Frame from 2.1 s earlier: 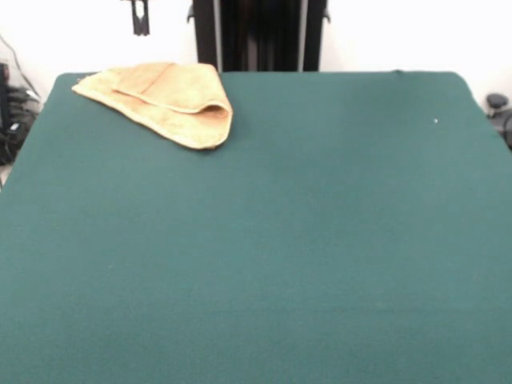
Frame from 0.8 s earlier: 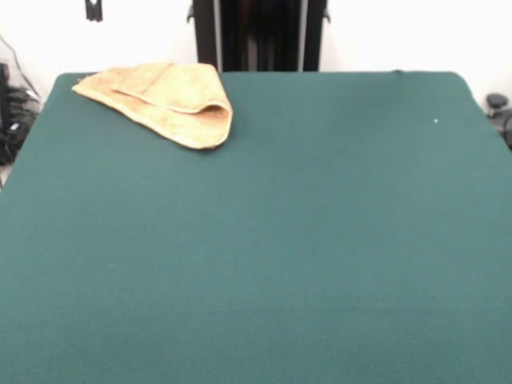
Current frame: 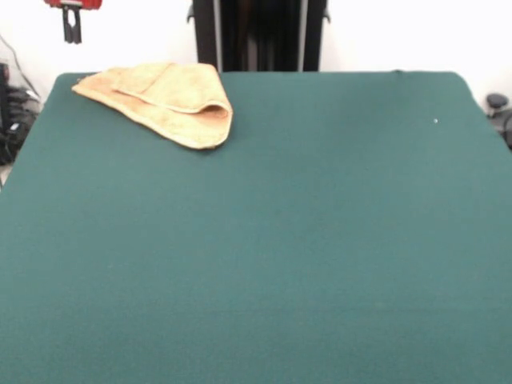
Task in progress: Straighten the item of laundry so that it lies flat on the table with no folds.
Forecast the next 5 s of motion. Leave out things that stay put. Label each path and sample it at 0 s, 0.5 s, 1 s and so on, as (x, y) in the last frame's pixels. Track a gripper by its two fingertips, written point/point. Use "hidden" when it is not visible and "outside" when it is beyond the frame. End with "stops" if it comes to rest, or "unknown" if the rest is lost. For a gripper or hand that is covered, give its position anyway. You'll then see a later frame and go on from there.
gripper: (76, 44)/(76, 44) (79, 51)/(79, 51) (84, 63)/(84, 63) (92, 73)/(92, 73) (92, 76)/(92, 76) stops

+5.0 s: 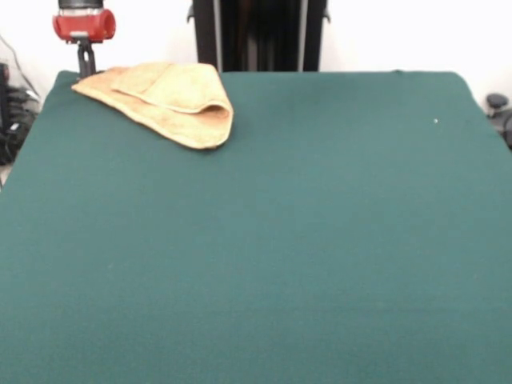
gripper: (92, 79)/(92, 79) (93, 80)/(93, 80) (94, 80)/(94, 80) (96, 81)/(96, 81) (97, 81)/(97, 81) (96, 82)/(96, 82) (83, 80)/(83, 80) (76, 73)/(76, 73) (81, 49)/(81, 49) (92, 43)/(92, 43) (73, 55)/(73, 55)

